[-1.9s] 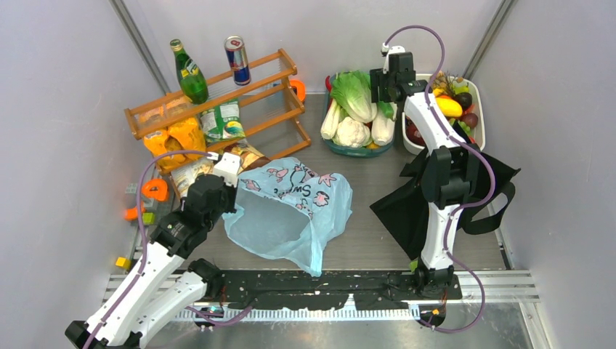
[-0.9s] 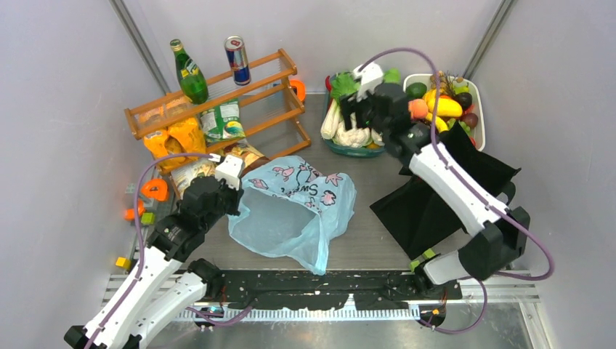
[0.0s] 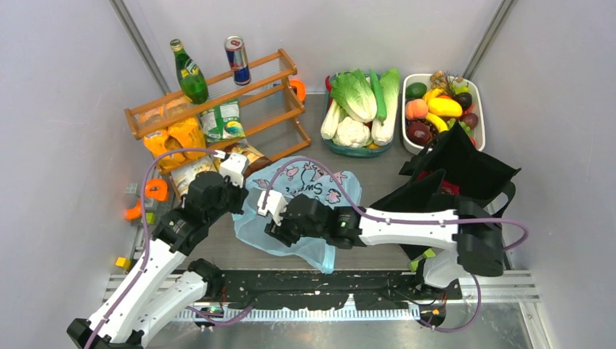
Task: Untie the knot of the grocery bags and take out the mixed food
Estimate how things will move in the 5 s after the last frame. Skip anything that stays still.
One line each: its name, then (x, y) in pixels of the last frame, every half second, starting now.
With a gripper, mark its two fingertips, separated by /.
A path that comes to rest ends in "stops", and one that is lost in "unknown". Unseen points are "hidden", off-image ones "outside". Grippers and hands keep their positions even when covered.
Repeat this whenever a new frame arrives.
light blue plastic bag: (297, 208) (299, 196) (297, 184) (294, 179) (294, 180) (298, 179) (300, 179) (293, 188) (280, 204) (268, 220) (269, 220)
small green cucumber: hidden hidden hidden hidden hidden (294, 181) (289, 190) (301, 168) (315, 130) (330, 93) (336, 105)
robot's left gripper: (246, 190)/(247, 191) (249, 192)/(250, 192) (251, 194)/(252, 194) (252, 194)/(252, 194) (252, 195)/(252, 195) (252, 194)/(253, 194) (250, 181)/(250, 181) (233, 190)/(234, 190) (205, 187)/(206, 187) (208, 186)/(209, 186) (211, 186)/(212, 186)
robot's right gripper: (271, 233)/(277, 218) (296, 200)/(309, 184) (296, 180)/(308, 169) (295, 172)/(306, 161) (297, 178)/(306, 168) (300, 186)/(304, 180) (288, 215)/(290, 206) (307, 161)/(313, 154) (352, 102)/(360, 101) (331, 99)/(338, 95) (333, 116)/(343, 109)

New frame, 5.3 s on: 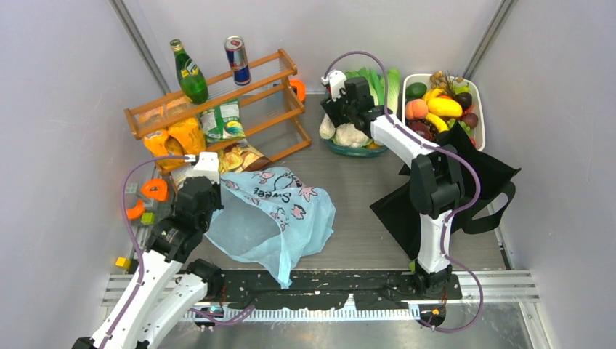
light blue plastic bag: (270, 220) (272, 220) (290, 222) (305, 225) (304, 225) (315, 224) (308, 226) (289, 232) (271, 236) stops
black tote bag: (445, 197) (445, 197) (445, 197) (445, 197) (445, 197) (433, 198) (390, 189) (367, 198) (348, 199) stops
red snack bag: hidden hidden hidden (440, 184) hidden hidden hidden hidden hidden hidden (340, 192)
robot's left gripper: (212, 186)/(213, 186) (215, 186)/(216, 186) (229, 187)/(229, 187) (243, 184)/(268, 198) (264, 171)/(285, 179) (297, 209)/(305, 211) (292, 206)/(301, 208) (287, 201)/(298, 204) (246, 179)/(275, 185) (250, 156)/(279, 163) (299, 159)/(325, 167)
robot's right gripper: (330, 117)/(345, 106) (326, 121)/(342, 107) (326, 122)/(346, 109) (376, 121)/(410, 116) (420, 152)/(455, 157) (396, 162)/(400, 162) (372, 180)/(373, 180) (340, 198)/(341, 198) (294, 188)/(307, 177) (329, 142)/(360, 129) (373, 163)/(406, 157)

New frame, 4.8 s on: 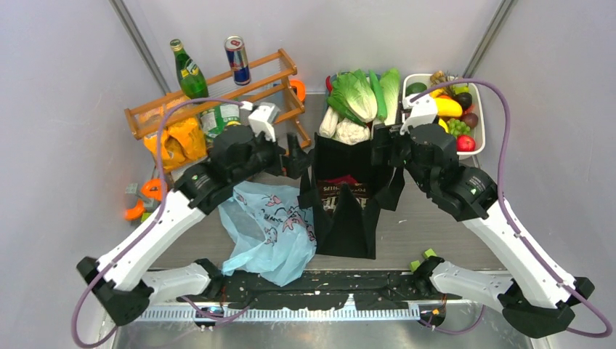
light blue plastic bag: (269, 231) (269, 231) (269, 239) (265, 246) (259, 250) (263, 247) (269, 248) (268, 251) (270, 252) (272, 249) (272, 247)
black tote bag: (349, 196) (348, 197) (331, 193) (318, 197) (315, 206) (328, 201) (340, 202) (329, 204) (337, 200) (353, 199) (360, 198)
brown chip bag: (343, 200) (342, 199) (332, 191) (320, 194) (313, 205) (331, 196) (348, 193) (337, 202) (345, 197) (359, 196) (366, 196)
red snack bag: (341, 192) (340, 192) (330, 187) (317, 192) (309, 203) (326, 193) (343, 191) (331, 200) (338, 196) (353, 195) (361, 195)
robot's left gripper: (286, 151)/(313, 159) (311, 164)/(319, 167) (286, 178)/(299, 184) (247, 171)/(273, 189) (272, 174)/(295, 197) (314, 169)/(314, 170) (318, 172)/(319, 172) (289, 185)/(290, 185) (316, 163)/(317, 164) (353, 149)/(354, 150) (322, 184)/(324, 185)
robot's right gripper: (372, 142)/(407, 136) (384, 163)/(387, 162) (364, 150)/(365, 149) (322, 172)/(323, 170) (308, 182)/(309, 180) (355, 152)/(357, 151) (359, 159)/(360, 157) (329, 180)/(330, 179) (363, 144)/(364, 142) (401, 125)/(403, 123) (352, 180)/(353, 178)

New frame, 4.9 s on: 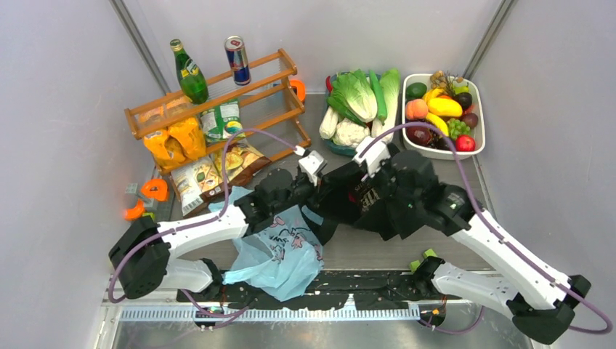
black tote bag: (364, 198) (354, 199) (356, 203) (353, 202) (357, 198) (351, 204) (347, 208) (349, 207) (353, 206) (360, 203) (362, 201)
brown chip bag: (370, 196) (359, 197) hidden hidden (357, 186) (353, 197) (354, 202) (358, 202) (352, 199) (340, 193) (293, 163)
red snack bag: (364, 195) (357, 196) hidden (351, 195) hidden hidden hidden hidden hidden (359, 200) (363, 198)
robot's left gripper: (334, 181)/(334, 182) (288, 181)/(305, 192) (308, 204)/(318, 216) (340, 234)/(347, 245) (347, 227)/(355, 238) (332, 208)/(352, 224) (332, 188)/(357, 205) (352, 203)/(355, 206) (349, 192)/(350, 192) (327, 185)/(327, 185) (279, 153)/(280, 154)
robot's right gripper: (368, 171)/(370, 169) (346, 174)/(348, 172) (331, 185)/(332, 184) (345, 162)/(346, 161) (360, 151)/(362, 149) (342, 176)/(343, 174) (348, 175)/(350, 174) (352, 178)/(354, 177) (377, 168)/(379, 167) (386, 167)/(388, 167) (390, 168)/(392, 168)

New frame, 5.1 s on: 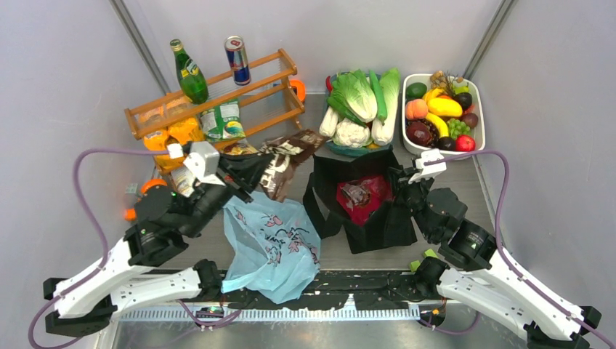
brown chip bag: (288, 160) (279, 150) (300, 151) (295, 146) (297, 136) (293, 136) (290, 135) (287, 136) stops
red snack bag: (364, 198) (365, 198) (373, 199) (376, 199) stops
robot's left gripper: (274, 151)/(275, 152) (266, 142)/(267, 142) (292, 143)/(292, 143) (297, 137)/(298, 137) (306, 123)/(307, 124) (298, 127)/(299, 127) (285, 127)/(286, 128) (284, 122)/(291, 134) (300, 136)/(310, 149) (311, 147)/(318, 157) (301, 144)/(306, 151)
robot's right gripper: (390, 168)/(392, 168) (392, 169)/(394, 169) (403, 171)/(405, 171) (408, 172)/(410, 171) (407, 171)/(409, 171) (410, 171)/(412, 171) stops

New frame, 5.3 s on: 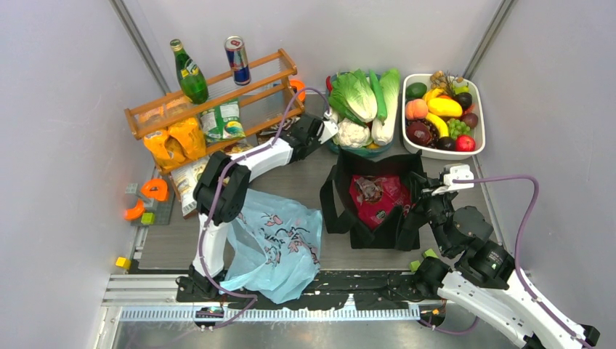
black tote bag: (373, 201) (373, 201) (372, 200) (367, 197) (363, 190) (373, 204) (375, 206) (376, 207) (378, 208) (382, 210) (380, 225)
red snack bag: (379, 199) (379, 199) (379, 198) (373, 196) (384, 172) (369, 195) (374, 198) (380, 199) (385, 201) (389, 203) (387, 215)
robot's left gripper: (297, 142)/(302, 148) (291, 137)/(296, 143) (311, 130)/(329, 148) (307, 132)/(328, 158) (358, 180)/(367, 209) (314, 209)/(328, 235) (358, 204)/(367, 238) (361, 197)/(380, 223) (354, 200)/(372, 228) (355, 208)/(365, 238) (357, 212)/(364, 242)
robot's right gripper: (412, 172)/(414, 172) (412, 172)/(414, 172) (411, 172)/(413, 171) (397, 171)/(400, 171) (394, 139)/(396, 138) (357, 183)/(358, 182) (367, 168)/(369, 166) (379, 182)/(381, 181) (386, 190)/(388, 189) (393, 192)/(395, 190) (394, 197)/(396, 195)

